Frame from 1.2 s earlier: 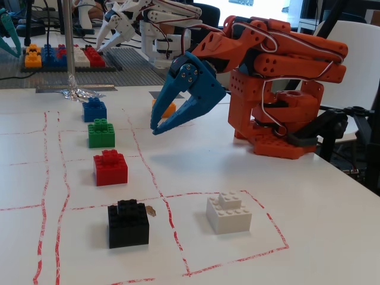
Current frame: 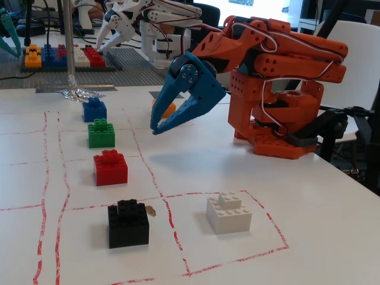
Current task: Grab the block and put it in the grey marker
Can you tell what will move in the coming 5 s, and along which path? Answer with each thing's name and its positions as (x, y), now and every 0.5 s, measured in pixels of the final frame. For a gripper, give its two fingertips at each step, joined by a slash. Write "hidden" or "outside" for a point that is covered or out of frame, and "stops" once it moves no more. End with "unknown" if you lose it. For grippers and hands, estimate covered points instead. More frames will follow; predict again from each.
green block: (102, 134) (102, 134) (102, 134) (102, 134) (102, 134) (104, 133) (125, 113) (149, 83) (161, 74) (166, 82) (170, 88)
gripper: (161, 134)/(161, 134) (172, 123)/(172, 123) (152, 116)/(145, 107) (136, 120)/(128, 106) (130, 135)/(123, 120) (123, 142)/(119, 133) (147, 130)/(142, 122) (167, 86)/(162, 82) (171, 82)/(168, 78) (175, 86)/(171, 79) (179, 93)/(175, 86)

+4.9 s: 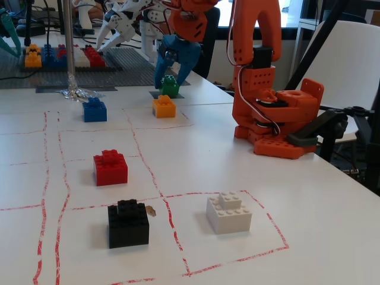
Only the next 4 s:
gripper: (179, 93)/(175, 86) (182, 100)/(177, 91) (188, 97)/(182, 90) (173, 74)/(165, 67) (153, 104)/(147, 97) (152, 128)/(152, 128) (150, 128)/(150, 128) (157, 131)/(157, 131) (156, 129)/(156, 129)

